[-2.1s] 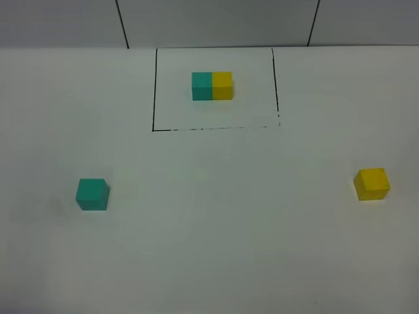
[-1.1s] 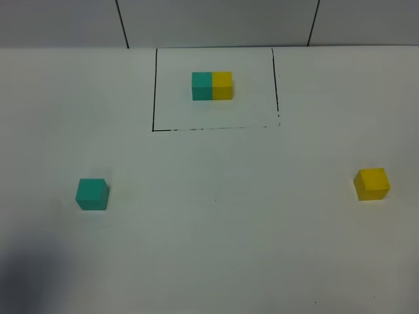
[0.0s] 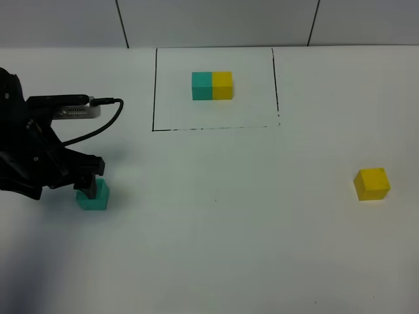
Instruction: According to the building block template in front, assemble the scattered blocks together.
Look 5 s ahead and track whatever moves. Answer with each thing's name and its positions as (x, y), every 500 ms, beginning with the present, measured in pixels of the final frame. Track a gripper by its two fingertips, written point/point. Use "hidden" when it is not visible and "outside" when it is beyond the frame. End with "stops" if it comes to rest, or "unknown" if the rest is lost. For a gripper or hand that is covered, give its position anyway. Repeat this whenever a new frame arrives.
teal cube: (93, 194) (93, 194) (93, 194) (114, 173) (178, 153) (196, 167) (201, 166) (205, 164) (209, 162) stops
left gripper: (92, 198)/(37, 198) (101, 201)/(55, 201) (110, 203)/(73, 204) (121, 185)/(105, 168) (176, 172)/(176, 148) (191, 186)/(194, 160) (195, 186)/(198, 159) (199, 185)/(201, 157) (202, 183)/(204, 155) (197, 172)/(204, 147) (123, 140)/(131, 121)

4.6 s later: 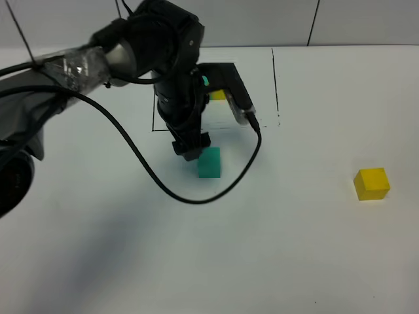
left gripper: (190, 159)/(204, 143) (101, 134)/(107, 114) outside outside outside outside outside outside outside outside outside

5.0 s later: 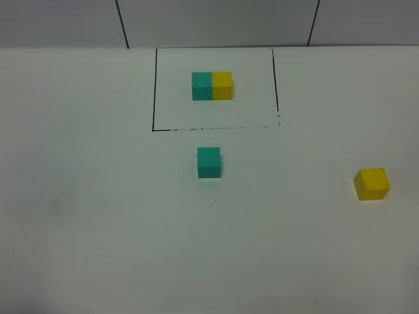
yellow cube: (372, 184) (372, 184) (372, 184) (372, 184) (372, 184) (372, 184) (372, 184) (366, 182) (329, 173) (265, 160) (244, 160)
right gripper: outside outside outside outside outside (352, 194)/(393, 185) (356, 195)/(393, 187) (354, 195)/(382, 185) (328, 190)/(339, 171) (275, 186)/(272, 156) (254, 182)/(251, 153)

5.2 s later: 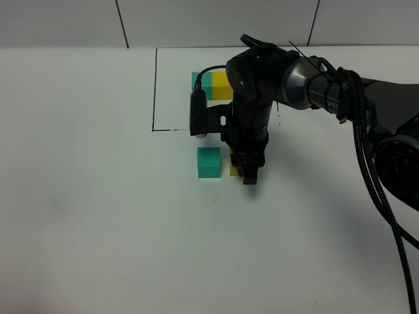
yellow cube: (241, 160) (237, 161) (234, 162) stops
right gripper: (250, 183)/(247, 154) (247, 184)/(245, 155) (244, 184)/(242, 155) (256, 165)/(261, 143) (274, 139)/(288, 127) (317, 118)/(338, 117) (390, 106)/(412, 118) outside outside outside outside

